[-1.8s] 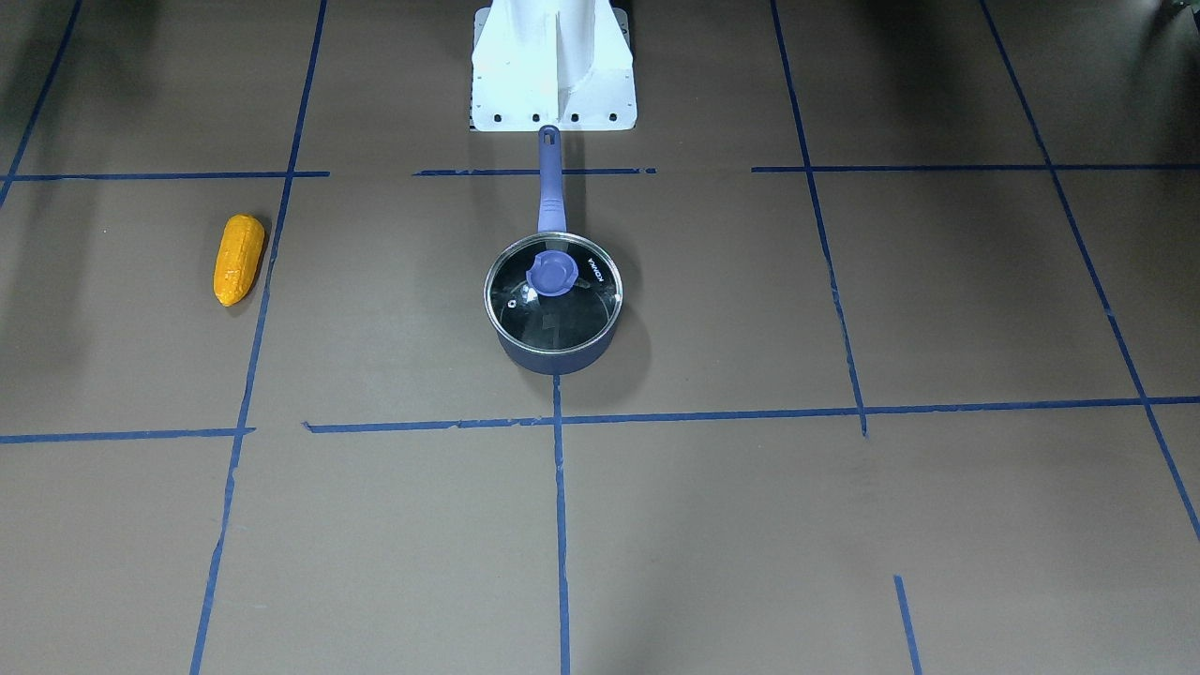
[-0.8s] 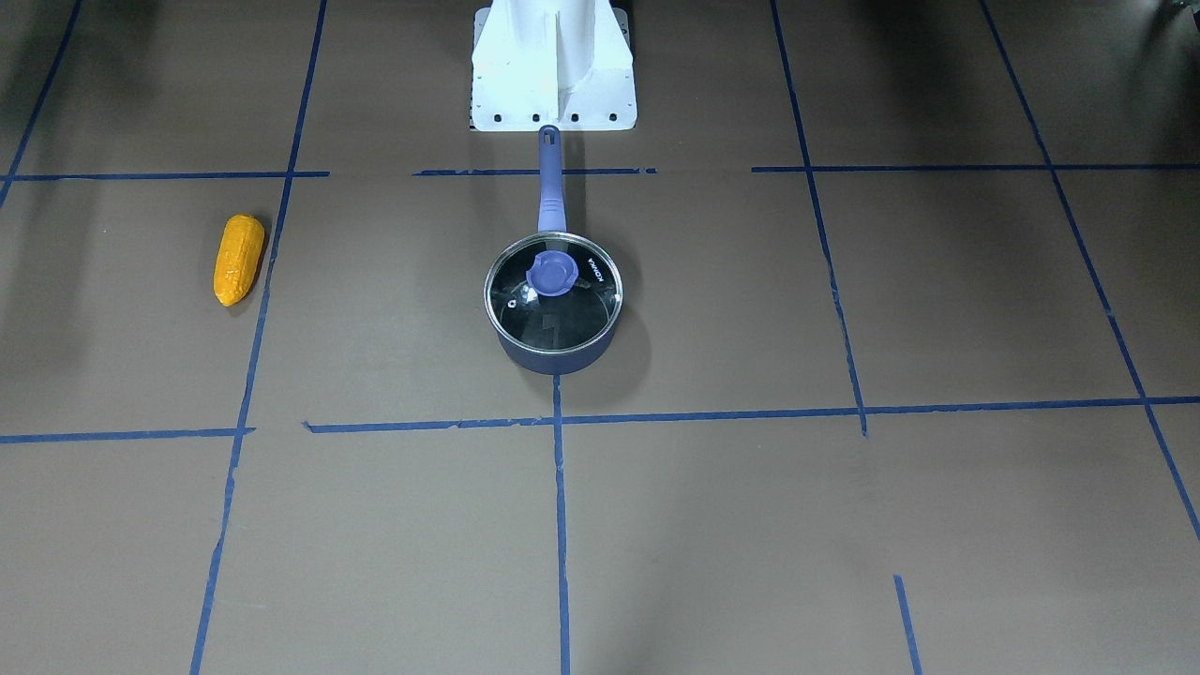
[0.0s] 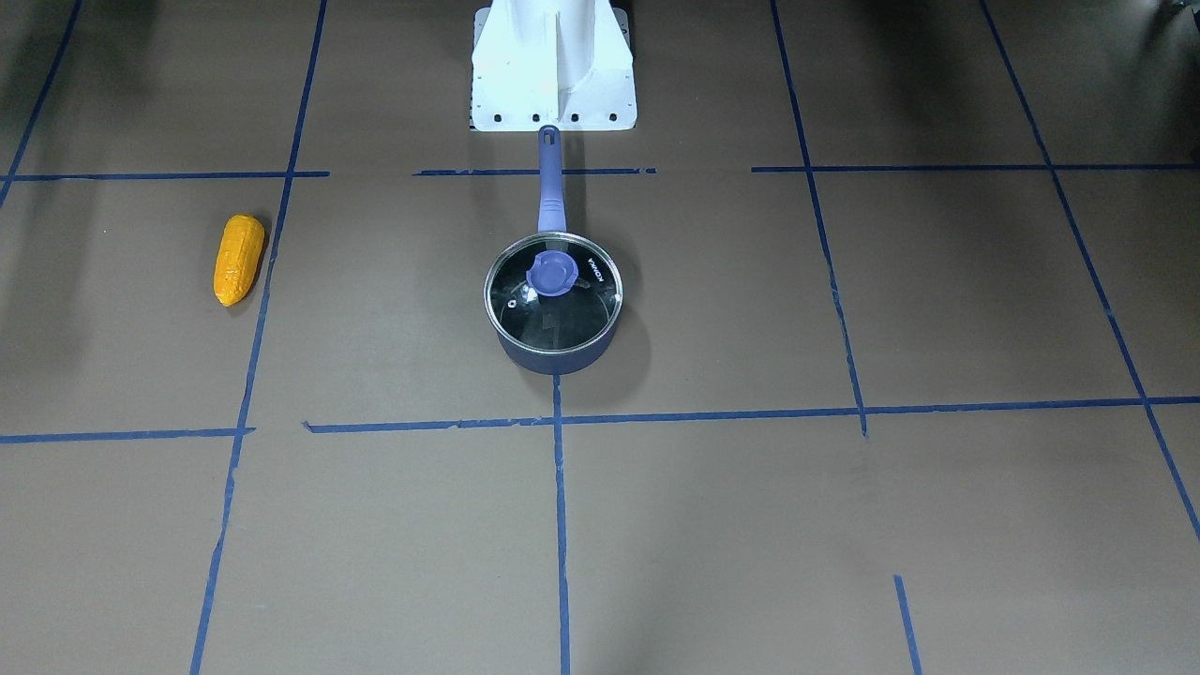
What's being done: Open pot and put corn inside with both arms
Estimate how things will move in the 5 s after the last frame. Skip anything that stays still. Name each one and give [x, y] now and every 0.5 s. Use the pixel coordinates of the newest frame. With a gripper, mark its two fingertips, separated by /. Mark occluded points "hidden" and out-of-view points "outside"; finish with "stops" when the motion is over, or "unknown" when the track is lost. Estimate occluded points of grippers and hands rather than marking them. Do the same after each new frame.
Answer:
robot's left gripper: outside/[1189, 162] [1198, 177]/[1134, 165] [1054, 189]/[990, 169] [825, 186]/[757, 168] [680, 213]/[608, 206] [625, 250]/[551, 248] [602, 270]/[530, 270] [596, 277]/[524, 278] [593, 280]/[523, 280] [588, 283]/[525, 283] [575, 282]/[526, 281]

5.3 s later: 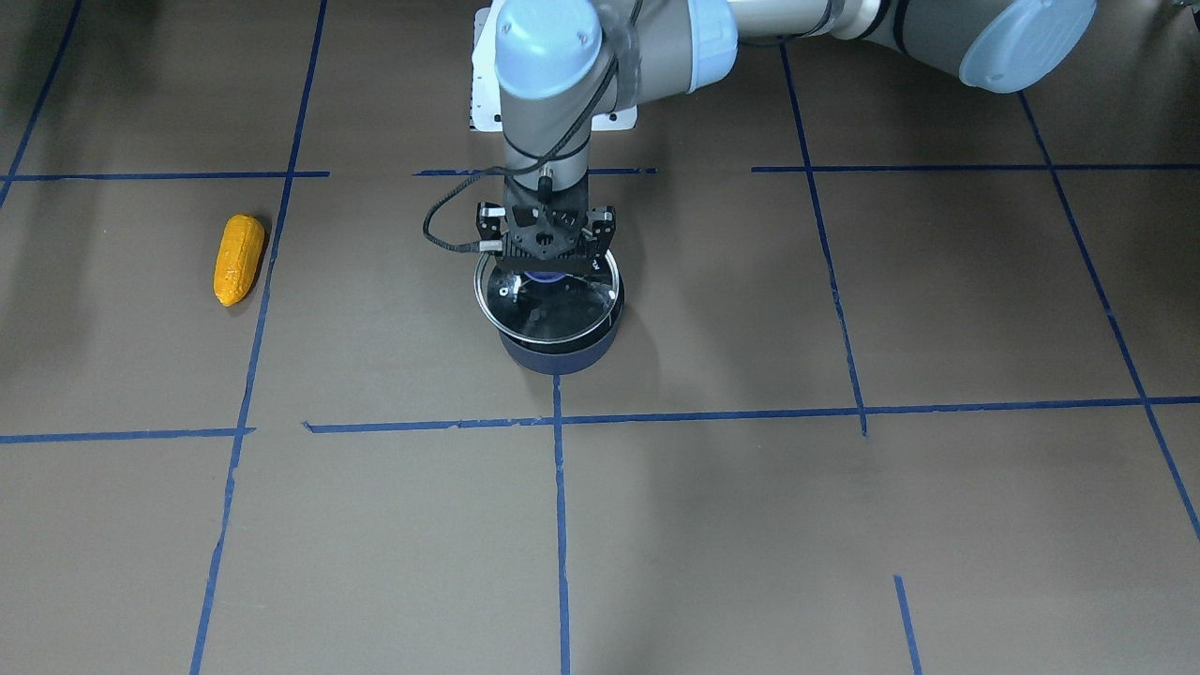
glass lid with blue knob: [547, 285] [675, 275] [773, 274] [802, 290] [790, 293] [778, 297] [769, 300] stops
yellow corn cob: [238, 259] [238, 259] [238, 259] [238, 259] [238, 259] [238, 259] [238, 259] [238, 259] [238, 259] [245, 256] [263, 250]
robot's left gripper: [573, 272]/[522, 270] [679, 249]/[624, 246] [819, 267]/[769, 261] [831, 283]/[785, 283] [800, 288]/[757, 289] [800, 289]/[740, 287] [840, 249]/[771, 250] [858, 224]/[788, 227] [864, 216]/[796, 224] [864, 213]/[796, 221] [864, 204]/[796, 210]
robot's right gripper: outside outside outside outside outside outside [87, 234]/[21, 248] [222, 241]/[160, 241] [271, 251]/[214, 248] [268, 266]/[221, 263] [272, 260]/[248, 260]

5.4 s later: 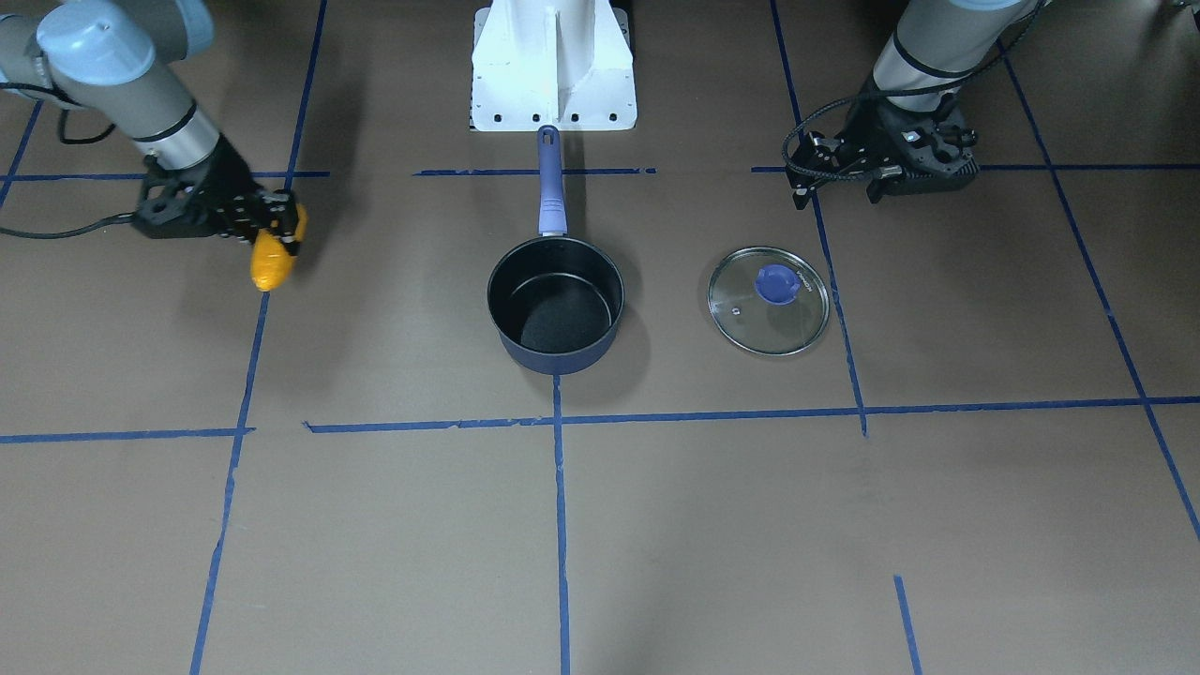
yellow corn cob: [278, 246] [428, 264] [535, 284] [558, 308] stops
robot's left gripper: [872, 195]/[804, 201] [874, 195]/[806, 202] [873, 195]/[805, 202] [872, 196]/[804, 202] [951, 202]/[880, 202] [1123, 203]/[1047, 192] outside outside outside outside outside
robot's right gripper: [380, 242]/[356, 244] [519, 249]/[493, 249] [552, 282]/[525, 280] [561, 286]/[502, 282] [391, 300]/[326, 300] [110, 316]/[34, 328] outside outside stops

